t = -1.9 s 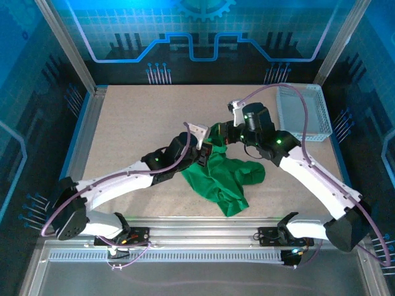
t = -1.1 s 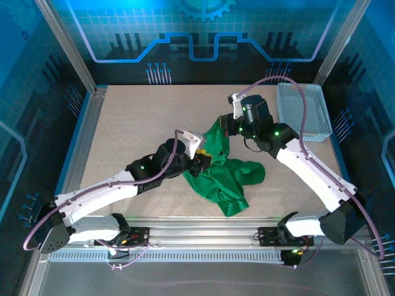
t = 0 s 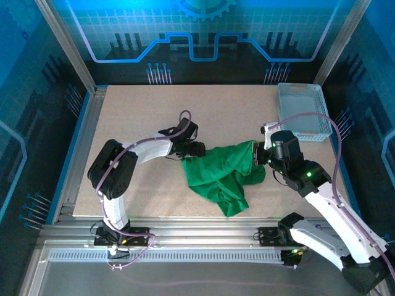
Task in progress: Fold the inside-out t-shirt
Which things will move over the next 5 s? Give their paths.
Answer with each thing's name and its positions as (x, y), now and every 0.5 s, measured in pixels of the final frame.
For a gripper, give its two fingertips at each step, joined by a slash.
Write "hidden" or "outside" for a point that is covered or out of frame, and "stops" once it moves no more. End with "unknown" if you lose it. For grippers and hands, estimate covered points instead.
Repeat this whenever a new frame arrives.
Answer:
green t-shirt: (225, 173) (204, 150) (181, 134) (181, 139) (187, 146) (188, 144) (190, 142) (191, 143) (192, 144) stops
robot's left gripper: (189, 153)/(201, 152) (171, 120)/(171, 120) (161, 79)/(161, 79) (208, 167)/(222, 170) (162, 149)/(178, 145) (167, 163)/(179, 160) (188, 164)/(205, 167) (196, 161)/(201, 161) (196, 155)/(196, 155) (197, 159)/(197, 159) (199, 163)/(200, 163)
robot's right gripper: (256, 144)/(257, 144) (241, 121)/(241, 121) (240, 91)/(240, 91) (251, 133)/(264, 137) (210, 158)/(223, 155) (208, 171)/(211, 169) (224, 159)/(224, 159) (230, 160)/(230, 160) (243, 157)/(243, 157) (239, 160)/(249, 160) (213, 166)/(222, 162)

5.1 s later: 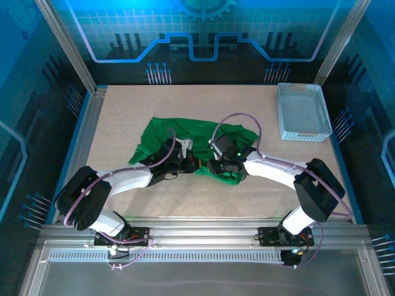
robot's left gripper: (199, 163)/(199, 163) (196, 163)/(197, 163) (185, 161)/(191, 160) (184, 160)/(194, 161) (180, 161)/(189, 160) (182, 161)/(190, 161) (182, 160)/(191, 159) (182, 161)/(190, 160) (185, 159)/(194, 159) (207, 157)/(219, 162) (210, 159)/(222, 167)
robot's right gripper: (212, 166)/(220, 163) (218, 163)/(218, 163) (227, 161)/(227, 161) (226, 162)/(235, 159) (201, 174)/(207, 168) (197, 172)/(203, 165) (204, 166)/(205, 165) (209, 157)/(209, 157) (233, 157)/(234, 157) (228, 159)/(228, 159) (226, 157)/(227, 157)

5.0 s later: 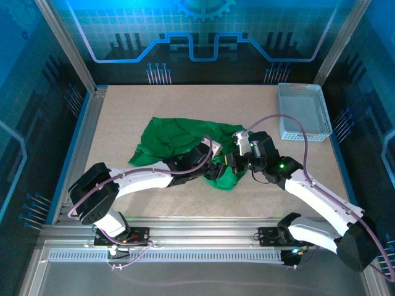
robot's left gripper: (210, 159)/(222, 167) (209, 158)/(213, 160) (209, 152)/(209, 152) (211, 151)/(211, 151) (210, 151)/(210, 151) (207, 151)/(207, 151) (203, 148)/(205, 148) (205, 149)/(206, 149) (205, 149)/(206, 149) (200, 145)/(202, 145) (200, 146)/(203, 146)
robot's right gripper: (226, 157)/(227, 157) (229, 155)/(229, 155) (232, 154)/(233, 154) (219, 164)/(226, 159) (219, 162)/(224, 159) (225, 154)/(226, 154) (236, 146)/(237, 146) (223, 157)/(229, 154) (220, 153)/(224, 152) (235, 145)/(235, 144) (239, 151)/(239, 151)

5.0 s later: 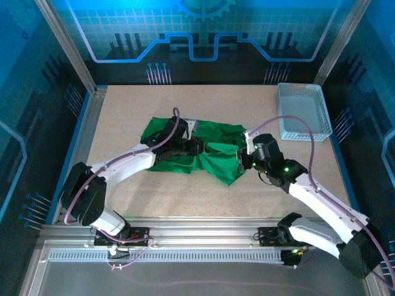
green t-shirt: (196, 147) (196, 147) (196, 147) (196, 147) (196, 147) (196, 147) (197, 147) (201, 148) (205, 148) (208, 150) (212, 152)
robot's left gripper: (200, 146)/(203, 146) (199, 148)/(209, 151) (200, 154)/(206, 154) (203, 152)/(209, 152) (203, 151)/(207, 151) (206, 153)/(206, 153) (199, 141)/(199, 141) (190, 144)/(198, 144) (141, 156)/(150, 151) (154, 159)/(158, 157) (143, 131)/(144, 130)
robot's right gripper: (239, 151)/(240, 151) (235, 151)/(236, 151) (233, 151)/(233, 151) (232, 152)/(232, 152) (233, 151)/(233, 151) (234, 150)/(234, 150) (241, 145)/(241, 145) (248, 142)/(248, 142) (274, 143)/(274, 143) (271, 145)/(272, 145) (289, 143)/(289, 143)

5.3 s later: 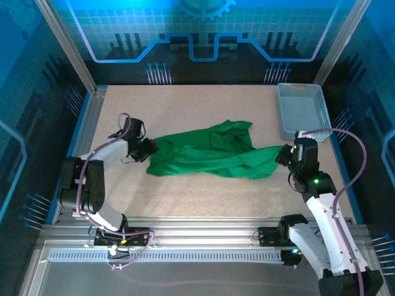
green t-shirt: (214, 153) (215, 154) (216, 151) (218, 148) (221, 151) (222, 153) (221, 154) (223, 153) (226, 152) stops
robot's left gripper: (149, 155)/(155, 150) (151, 157)/(160, 152) (160, 136)/(160, 136) (157, 128)/(157, 128) (159, 139)/(159, 139) (163, 157)/(164, 157) (149, 152)/(161, 147) (164, 162)/(177, 161) (173, 154)/(191, 159) (165, 153)/(177, 154) (146, 146)/(159, 143)
robot's right gripper: (287, 148)/(287, 148) (290, 150)/(290, 150) (291, 149)/(291, 149) (294, 141)/(294, 141) (300, 151)/(301, 151) (300, 152)/(300, 152) (295, 150)/(295, 150) (299, 147)/(300, 147) (307, 140)/(307, 141) (312, 142)/(312, 142) (317, 138)/(317, 138)

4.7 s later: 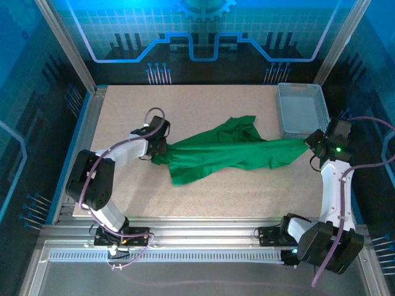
green t-shirt: (227, 150) (228, 150) (229, 150) (230, 150) (230, 150) (230, 150) (230, 150) (230, 150) (233, 146) (241, 137) (249, 128)
robot's left gripper: (149, 148)/(161, 148) (143, 149)/(159, 145) (151, 151)/(166, 142) (163, 159)/(181, 159) (159, 162)/(172, 163) (148, 160)/(159, 157) (165, 168)/(176, 167) (171, 168)/(177, 167) (174, 159)/(175, 159) (149, 109)/(149, 109) (158, 120)/(158, 119)
robot's right gripper: (316, 142)/(316, 142) (315, 137)/(316, 137) (310, 133)/(310, 133) (309, 132)/(309, 132) (308, 132)/(309, 132) (308, 132)/(309, 132) (308, 132)/(309, 132) (308, 132)/(308, 132) (308, 132)/(309, 132) (333, 95)/(333, 96) (342, 84)/(343, 84)

